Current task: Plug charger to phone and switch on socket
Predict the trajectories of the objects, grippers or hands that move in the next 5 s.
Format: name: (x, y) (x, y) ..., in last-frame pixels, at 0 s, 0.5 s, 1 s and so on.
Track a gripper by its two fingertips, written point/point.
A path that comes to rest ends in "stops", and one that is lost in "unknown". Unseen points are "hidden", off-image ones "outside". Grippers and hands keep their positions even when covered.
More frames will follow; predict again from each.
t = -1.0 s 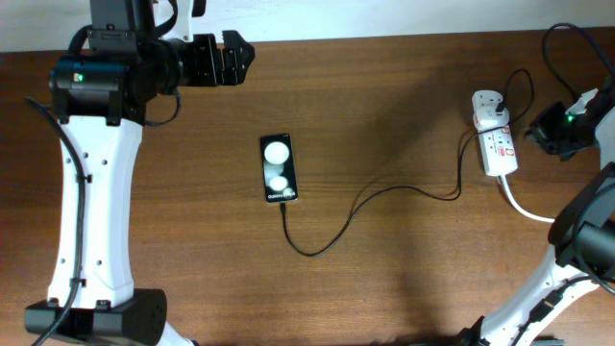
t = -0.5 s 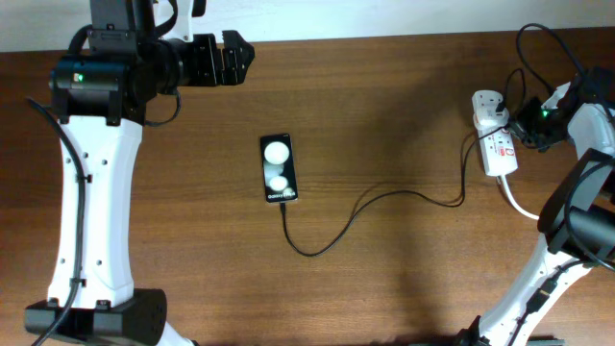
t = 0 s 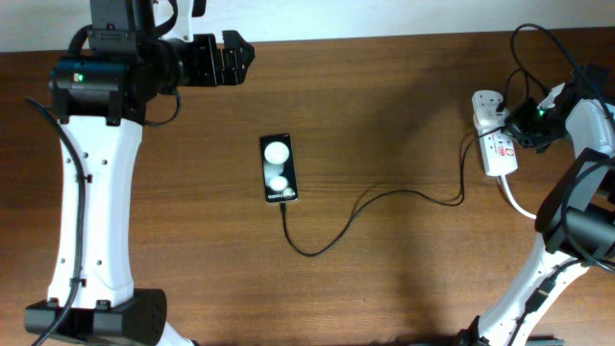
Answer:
robot's left gripper: (203, 55)/(252, 53) (203, 55)/(252, 53) (203, 55)/(252, 53) (203, 54)/(252, 52) (203, 55)/(252, 53) (203, 54)/(252, 52) (203, 55)/(252, 52) (203, 55)/(252, 53) (191, 134)/(243, 150) (184, 206)/(236, 222) (184, 213)/(235, 228)
robot's right gripper: (502, 130)/(503, 130) (505, 127)/(505, 127) (501, 131)/(501, 131) (561, 112)/(562, 112) (473, 205)/(534, 205) (446, 186)/(503, 174) (424, 208)/(475, 196) (421, 213)/(469, 201) stops

